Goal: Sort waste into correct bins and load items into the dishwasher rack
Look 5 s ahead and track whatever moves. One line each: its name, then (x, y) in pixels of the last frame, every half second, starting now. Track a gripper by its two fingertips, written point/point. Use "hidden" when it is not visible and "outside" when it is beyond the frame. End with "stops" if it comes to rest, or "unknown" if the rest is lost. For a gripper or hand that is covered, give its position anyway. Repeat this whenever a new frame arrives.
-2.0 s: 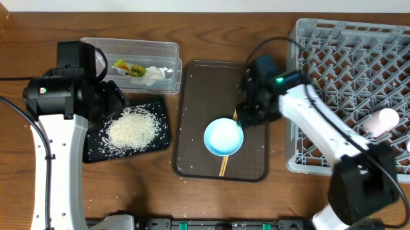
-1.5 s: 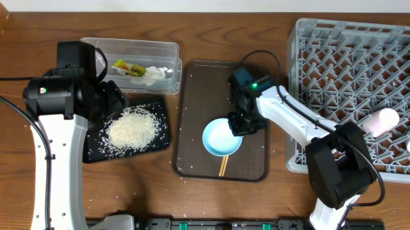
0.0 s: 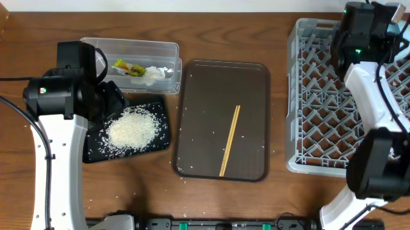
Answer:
light blue bowl: (392, 37) (395, 59) (388, 60) (380, 61) stops
wooden chopstick: (231, 141) (231, 141) (231, 141) (231, 141) (231, 141) (231, 141) (246, 133) (270, 120) (293, 107) (305, 106) (300, 104)
robot's right gripper: (408, 46)/(408, 46) (405, 60)/(405, 60) (367, 71)/(385, 68) (323, 62)/(351, 60) (246, 108)/(262, 106) (231, 138)/(245, 138) (240, 140)/(247, 141) (247, 139)/(247, 139) (297, 98)/(297, 98) (306, 102)/(314, 103) (265, 89)/(278, 88)

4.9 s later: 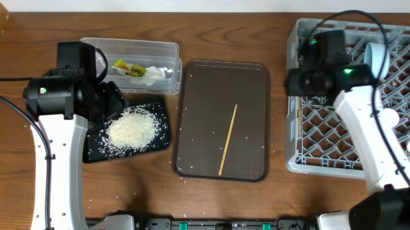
wooden chopstick: (228, 140) (228, 140) (227, 141) (260, 129) (292, 116) (308, 110) (301, 100) stops
robot's left gripper: (91, 121)/(119, 103) (91, 121)/(119, 103) (91, 121)/(119, 103) (91, 121)/(119, 103) (91, 121)/(119, 103) (91, 121)/(119, 103) (91, 122)/(119, 103) (127, 116)/(161, 108) (130, 138)/(163, 134) (119, 147)/(154, 144) (117, 149)/(153, 147)
robot's right gripper: (279, 84)/(293, 84) (232, 126)/(244, 124) (227, 140)/(228, 140) (252, 116)/(252, 116) (311, 102)/(311, 102) (305, 109)/(315, 109) (305, 111)/(317, 112) (318, 101)/(341, 108) (318, 117)/(347, 124) (317, 135)/(353, 139) (314, 144)/(350, 148)

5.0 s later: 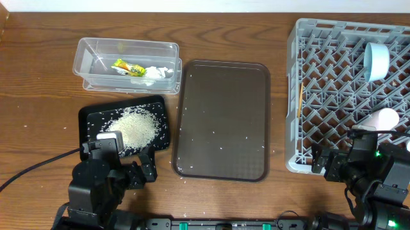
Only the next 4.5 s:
robot's left gripper: (117, 149)/(153, 147) (118, 149)/(153, 147) (118, 149)/(153, 147) (118, 149)/(153, 147) (118, 149)/(153, 147) (117, 150)/(152, 148) (113, 133)/(145, 130) stops
robot's right gripper: (314, 144)/(350, 148) (308, 144)/(345, 143) (299, 129)/(337, 122) (294, 134)/(328, 128) stops

